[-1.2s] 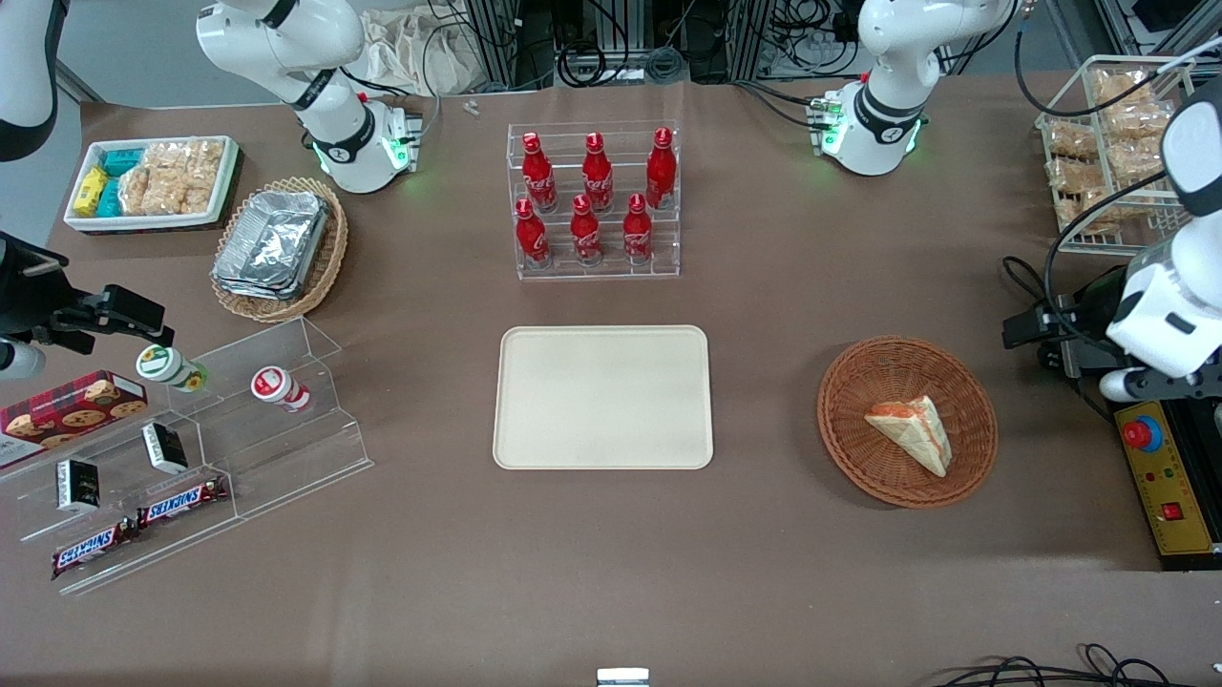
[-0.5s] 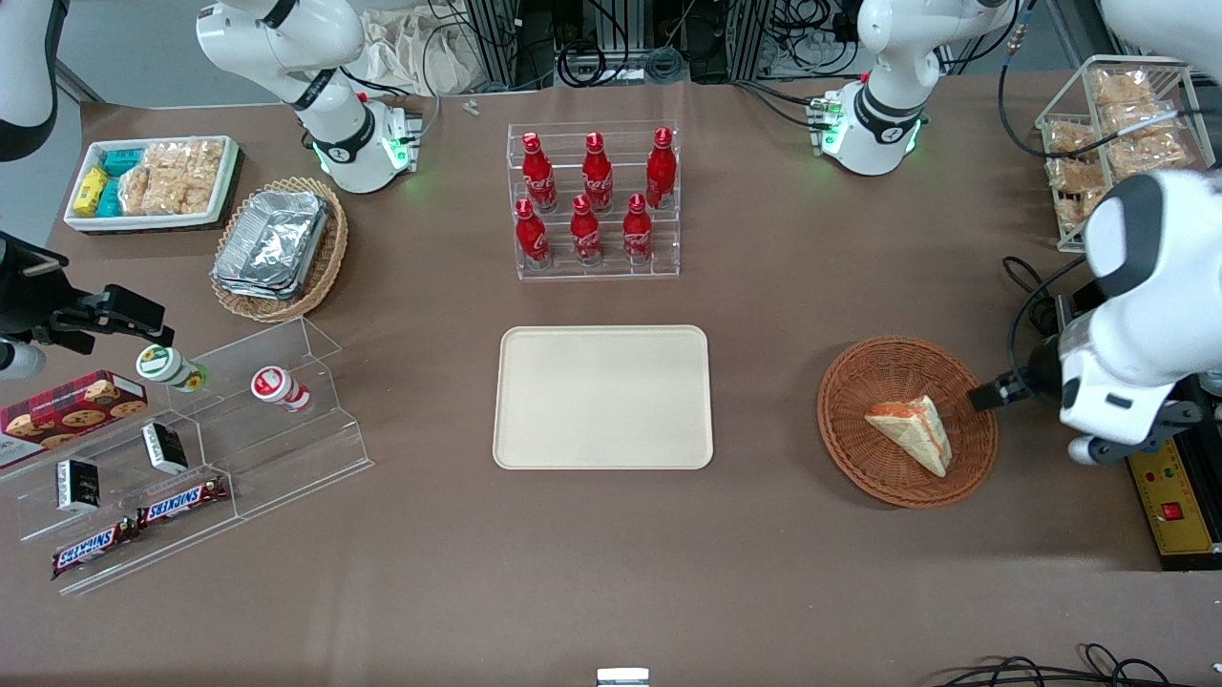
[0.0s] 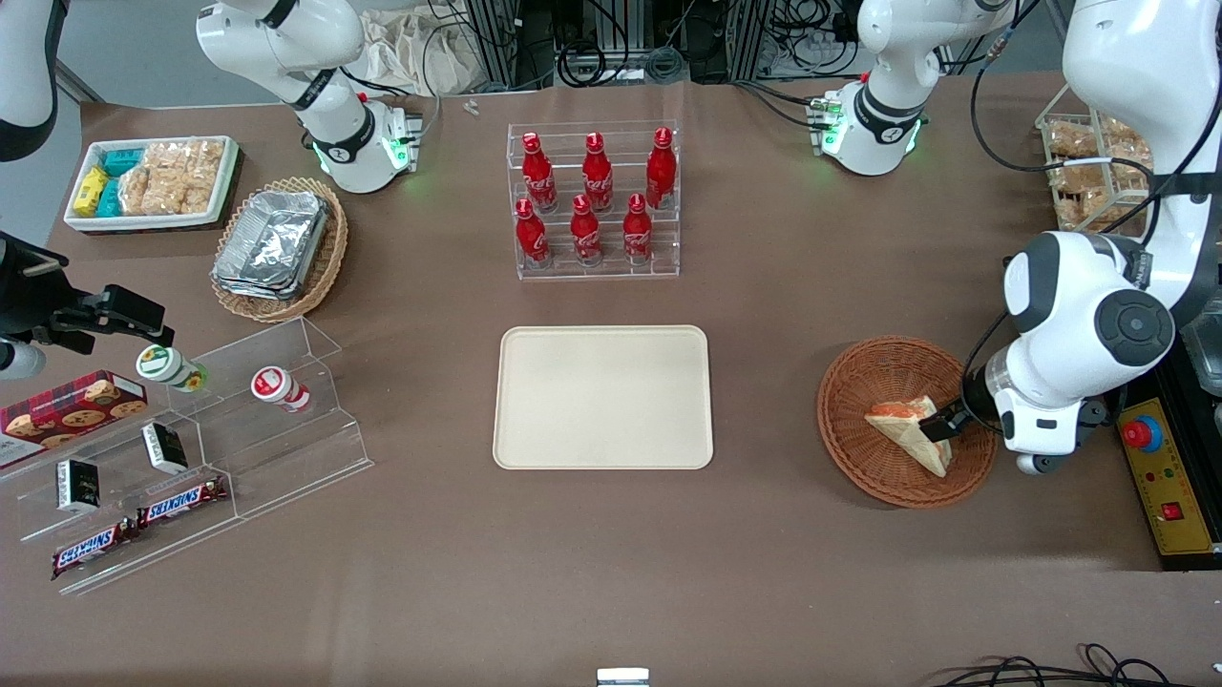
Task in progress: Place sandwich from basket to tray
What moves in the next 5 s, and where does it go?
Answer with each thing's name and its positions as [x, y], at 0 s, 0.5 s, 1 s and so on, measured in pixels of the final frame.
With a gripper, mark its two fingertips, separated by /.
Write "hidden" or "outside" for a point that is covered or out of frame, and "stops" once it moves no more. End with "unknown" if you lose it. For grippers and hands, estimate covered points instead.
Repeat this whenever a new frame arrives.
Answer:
triangular sandwich: [915, 431] [915, 431] [915, 431] [915, 431] [915, 431] [915, 433] [922, 446] [933, 467] [816, 444] hidden hidden
gripper: [933, 435]/[971, 398] [926, 430]/[962, 393] [920, 432]/[956, 396] [927, 440]/[961, 402] [923, 445]/[956, 406] [912, 446]/[941, 412] [935, 458]/[944, 444] [951, 479]/[957, 469] [818, 454]/[827, 447] [711, 413]/[721, 410] [676, 385]/[686, 384]

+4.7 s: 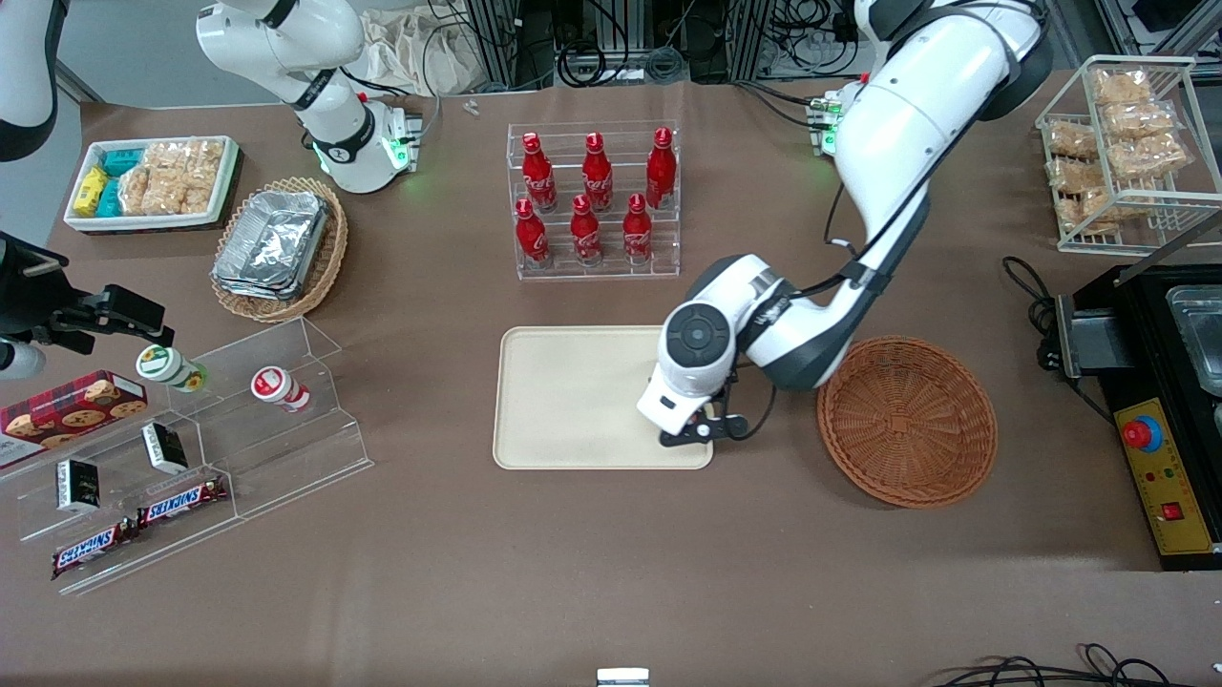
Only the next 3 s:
gripper: [686, 397]/[696, 395] [677, 381]/[686, 381] [670, 390]/[705, 389] [695, 427]/[750, 410] [823, 440]/[880, 405] [915, 389]/[983, 364] [955, 328]/[1026, 313]

